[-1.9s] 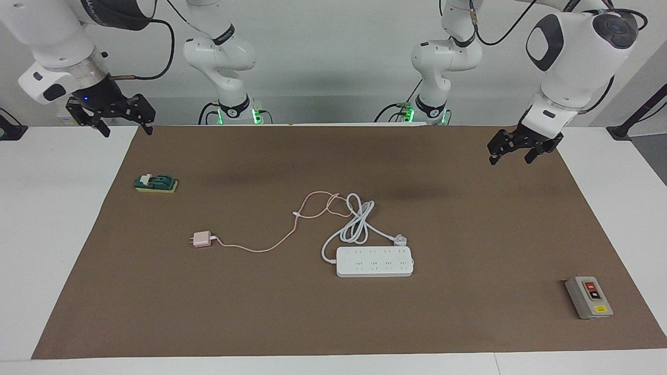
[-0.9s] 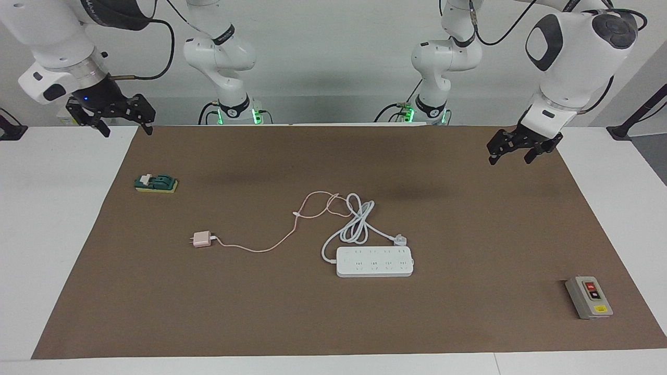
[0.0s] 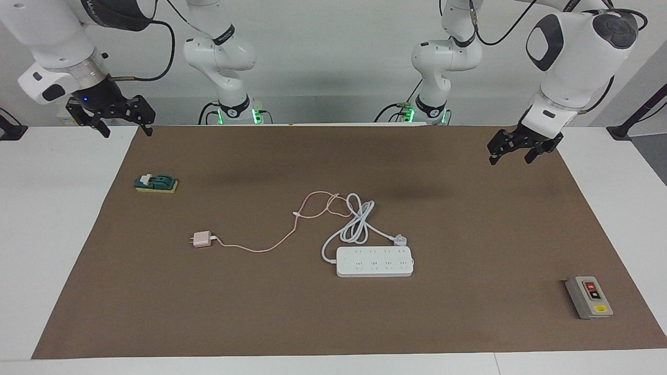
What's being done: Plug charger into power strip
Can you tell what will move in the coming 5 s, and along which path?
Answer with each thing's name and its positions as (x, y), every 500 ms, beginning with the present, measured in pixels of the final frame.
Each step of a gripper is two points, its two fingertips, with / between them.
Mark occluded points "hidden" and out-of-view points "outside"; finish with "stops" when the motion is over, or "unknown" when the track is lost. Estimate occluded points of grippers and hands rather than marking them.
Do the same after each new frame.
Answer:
robot's left gripper: (495, 161)/(528, 159) (493, 161)/(526, 159) (492, 160)/(526, 159) (490, 160)/(523, 159) (486, 159)/(519, 158) (484, 159)/(518, 159) (482, 161)/(516, 160) (479, 164)/(512, 165) (476, 165)/(509, 167) (469, 165)/(501, 167) (469, 162)/(497, 168)
robot's right gripper: (108, 135)/(148, 133) (130, 145)/(163, 152) (160, 172)/(182, 188) (177, 186)/(190, 207) (184, 201)/(190, 225) (194, 221)/(194, 247) (196, 229)/(195, 255) (198, 225)/(198, 251) (200, 229)/(201, 254) (204, 235)/(204, 253) (206, 238)/(206, 251)

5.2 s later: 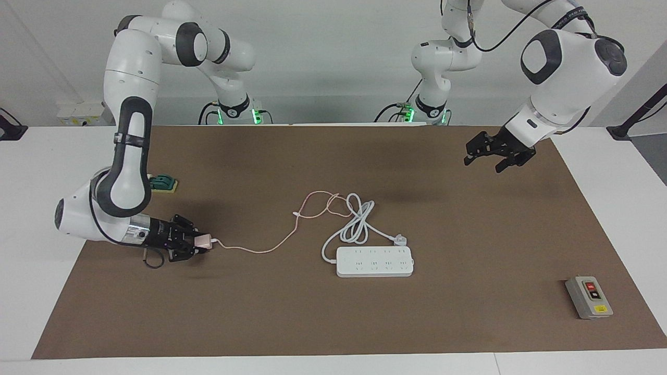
pink charger with cable: (203, 242) (258, 227) (329, 213) (360, 205) (378, 200) (385, 198) (385, 198) (385, 198) (386, 201) (389, 203) (407, 204)
robot's left gripper: (469, 161)/(494, 169) (452, 175)/(467, 185) (436, 177)/(441, 192) (420, 185)/(418, 201) (404, 182)/(398, 196) (396, 182)/(388, 197) (392, 189)/(387, 204) (391, 190)/(387, 205) (386, 193)/(383, 204) (384, 196)/(383, 202) (403, 199)/(403, 206)
robot's right gripper: (215, 239)/(215, 253) (260, 222)/(261, 237) (326, 210)/(328, 225) (368, 197)/(371, 212) (382, 193)/(385, 207) (382, 193)/(384, 208) (382, 193)/(384, 208) (382, 193)/(384, 208) (382, 193)/(384, 208) (382, 193)/(385, 208) (371, 190)/(373, 220)

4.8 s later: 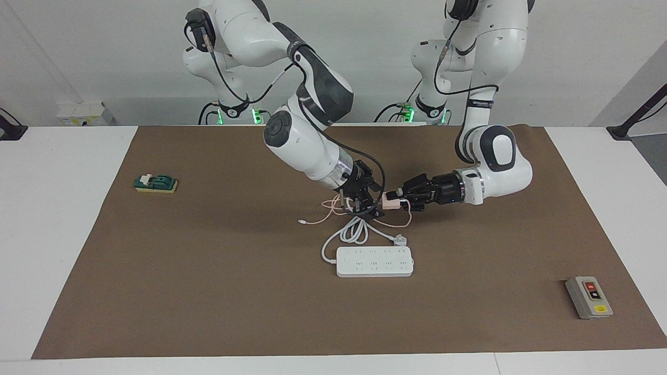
pink charger with cable: (391, 204) (423, 204) (434, 209) (423, 226) (413, 242) (411, 253) (407, 253) (404, 251) (406, 248) (405, 247) (400, 245)
robot's left gripper: (389, 197)/(389, 204) (421, 199)/(423, 205) (431, 208)/(439, 213) (421, 230)/(430, 236) (414, 238)/(421, 245) (415, 252)/(421, 259) (407, 253)/(412, 260) (405, 250)/(409, 258) (409, 246)/(413, 254) (405, 244)/(409, 252) (402, 243)/(406, 251)
robot's right gripper: (379, 191)/(381, 214) (347, 195)/(346, 227) (268, 193)/(271, 223) (205, 189)/(226, 207) (163, 178)/(195, 186) (124, 161)/(164, 160) (130, 136)/(168, 136) (121, 146)/(162, 144) (128, 139)/(167, 138) stops

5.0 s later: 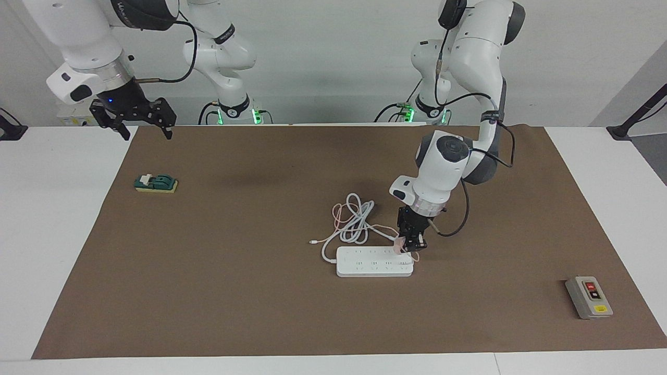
robot's left gripper: (402, 243)/(406, 251) (404, 242)/(408, 250) (404, 242)/(408, 250) (404, 243)/(406, 251) (404, 244)/(406, 253) (404, 245)/(406, 255) (404, 245)/(406, 255) (406, 246)/(408, 257) (431, 220)/(443, 249) (471, 184)/(489, 212) (479, 161)/(512, 180)

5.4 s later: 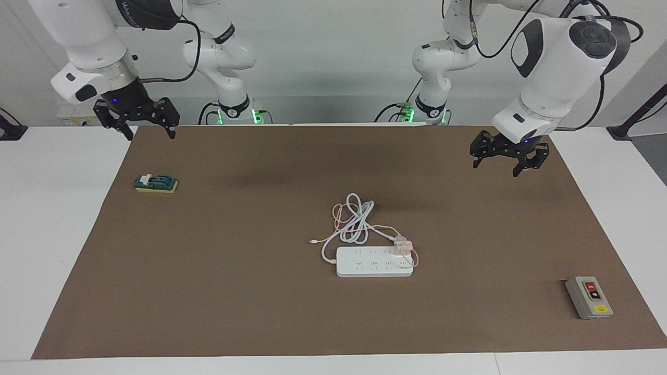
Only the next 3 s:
robot's left gripper: (479, 165)/(515, 172) (482, 152)/(518, 156) (481, 154)/(515, 152) (485, 147)/(519, 144) stops

